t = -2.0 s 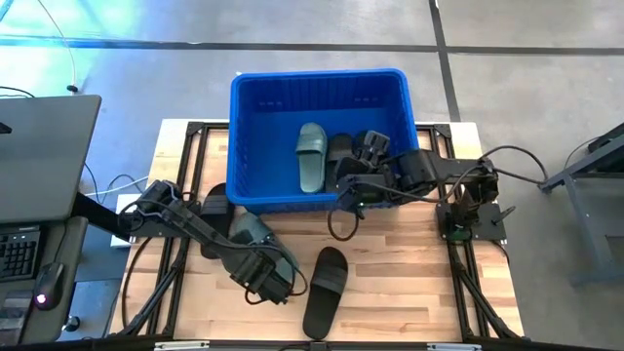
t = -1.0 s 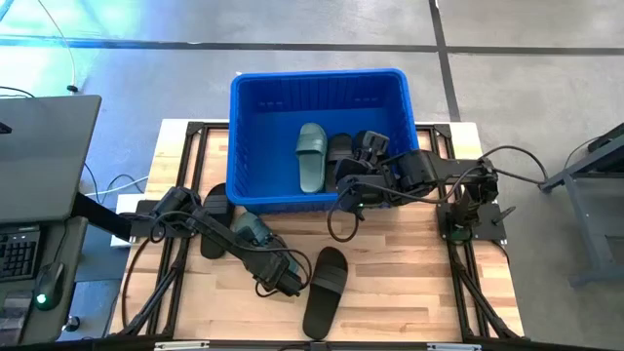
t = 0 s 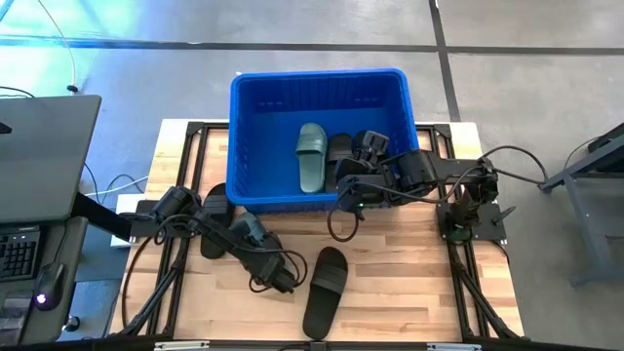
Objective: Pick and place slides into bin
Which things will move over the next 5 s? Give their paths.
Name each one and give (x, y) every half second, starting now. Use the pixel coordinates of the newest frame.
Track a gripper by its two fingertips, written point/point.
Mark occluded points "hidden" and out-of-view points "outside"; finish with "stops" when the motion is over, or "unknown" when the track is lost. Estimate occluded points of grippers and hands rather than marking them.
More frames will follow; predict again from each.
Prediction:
green slide sandal: (263, 245) (288, 277) (306, 250) (307, 178) (291, 151) (273, 156) (262, 162) stops
robot's left gripper: (246, 246)/(248, 248) (267, 267)/(267, 267) (297, 228)/(297, 228) (297, 144)/(297, 144) (280, 135)/(280, 135) (265, 143)/(266, 144) (268, 149)/(269, 157) (304, 118)/(307, 128) (314, 142)/(314, 144) (315, 144)/(314, 155) (317, 141)/(318, 151)
robot's right gripper: (341, 169)/(345, 159) (341, 171)/(345, 161) (342, 206)/(344, 196) (353, 243)/(356, 232) (357, 247)/(360, 236) (355, 242)/(359, 231) (354, 238)/(358, 227) stops

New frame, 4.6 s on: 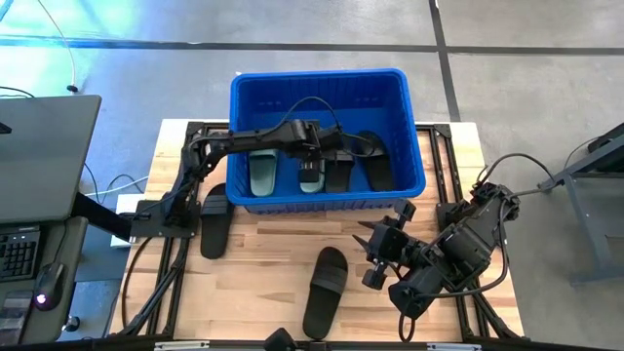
green slide sandal: (312, 157) (312, 157) (307, 161) (302, 166) (297, 170) stops
robot's left gripper: (313, 147)/(312, 158) (317, 142)/(318, 152) (305, 137)/(306, 143) (293, 152)/(293, 152) (297, 159)/(298, 164) (302, 150)/(302, 160) (302, 169)/(301, 179) (296, 214)/(294, 224) (289, 236)/(288, 244) (282, 255)/(280, 261) (275, 267)/(274, 272)
robot's right gripper: (353, 235)/(358, 224) (353, 235)/(358, 224) (353, 235)/(358, 225) (353, 235)/(358, 225) (353, 236)/(358, 225) (353, 236)/(358, 225) (354, 240)/(358, 229) (342, 260)/(345, 249) (325, 285)/(326, 275) (320, 283)/(323, 275) (320, 287)/(323, 279)

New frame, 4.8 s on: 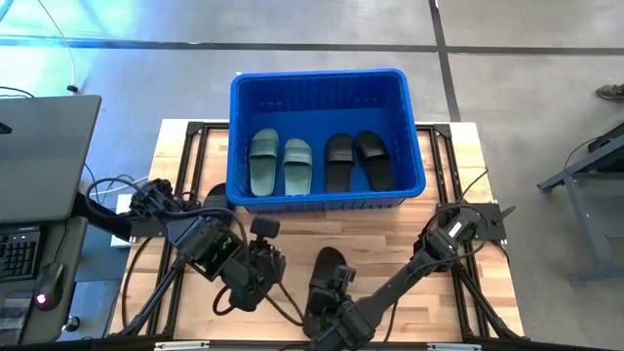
black slide sandal: (325, 292) (323, 292) (325, 281) (327, 278) (327, 278) (327, 278) (329, 277) (335, 257) (342, 214) (348, 170) (357, 114)
robot's left gripper: (277, 264)/(275, 269) (274, 269)/(273, 275) (275, 267)/(273, 273) (276, 266)/(274, 271) (276, 265)/(274, 270) (276, 265)/(274, 270) (276, 265)/(274, 270) (276, 265)/(274, 270) (277, 263)/(275, 268) (279, 257)/(279, 262) (286, 231)/(286, 236)
robot's right gripper: (320, 290)/(323, 282) (319, 280)/(322, 272) (323, 266)/(326, 260) (320, 262)/(320, 262) (324, 276)/(326, 271) (318, 283)/(321, 268) (321, 261)/(326, 247) (328, 260)/(329, 259) (324, 240)/(324, 240) (357, 142)/(357, 142) (371, 84)/(371, 84)

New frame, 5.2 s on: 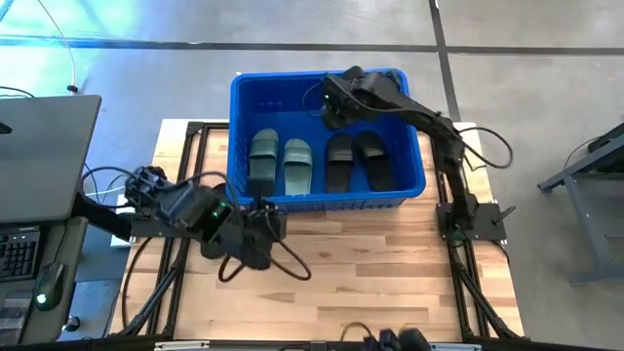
black slide sandal: (359, 103) (355, 115) stops
robot's left gripper: (286, 216)/(286, 221) (284, 186)/(283, 191) (285, 174)/(285, 179) (285, 176)/(285, 181) (282, 206)/(281, 210) (227, 254)/(226, 258) (206, 274)/(206, 278) (210, 260)/(209, 263) (214, 247)/(214, 251) (216, 251)/(216, 252) (228, 267)/(228, 267)
robot's right gripper: (369, 87)/(369, 87) (362, 98)/(367, 94) (350, 101)/(360, 95) (302, 103)/(309, 95) (291, 113)/(296, 103) (302, 139)/(306, 130) (294, 175)/(296, 165) (294, 182)/(297, 171) (298, 186)/(301, 175) stops

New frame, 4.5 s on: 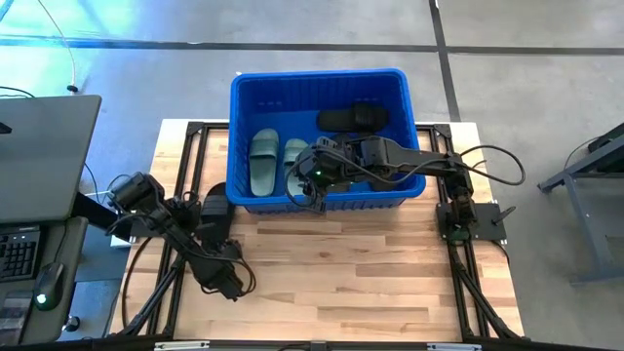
black slide sandal: (216, 220) (217, 224) (218, 227) (218, 227) (216, 223) (228, 213) (257, 187) (286, 162) (300, 139) (291, 126) (282, 123)
robot's left gripper: (216, 251)/(216, 252) (228, 267)/(228, 267) (231, 264)/(231, 267) (222, 252)/(226, 267) (219, 248)/(222, 256) (231, 267)/(231, 270) (241, 283)/(242, 286) (271, 249)/(271, 251) (288, 171)/(288, 173) (279, 150)/(278, 151) (270, 132)/(268, 137)
robot's right gripper: (298, 186)/(301, 175) (298, 186)/(301, 176) (300, 189)/(302, 179) (300, 192)/(301, 181) (300, 189)/(302, 178) (300, 181)/(303, 170) (326, 184)/(328, 172) (354, 169)/(357, 156) (361, 176)/(365, 164) (359, 193)/(363, 181) (351, 197)/(355, 186)

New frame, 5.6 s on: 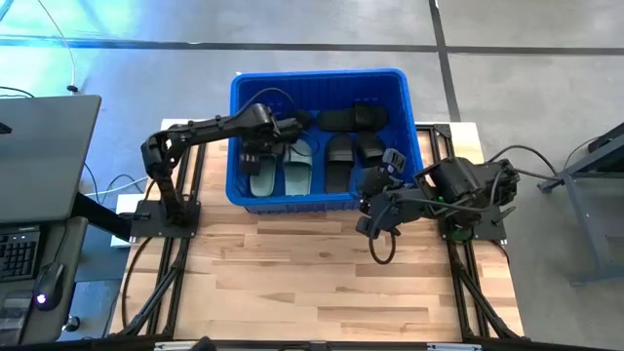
robot's left gripper: (248, 139)/(246, 153) (285, 156)/(283, 170) (271, 194)/(268, 211) (242, 206)/(238, 224) (224, 210)/(221, 229) (226, 291)/(214, 308) (237, 281)/(226, 298) (239, 240)/(229, 256) (211, 213)/(204, 231) (214, 215)/(206, 232) (202, 209)/(195, 226)
robot's right gripper: (350, 195)/(355, 184) (351, 178)/(357, 167) (353, 207)/(356, 195) (389, 202)/(390, 189) (422, 187)/(423, 173) (398, 232)/(396, 221) (408, 244)/(401, 233) (422, 219)/(415, 209) (410, 227)/(404, 219) (403, 228)/(398, 219) (408, 216)/(403, 208)

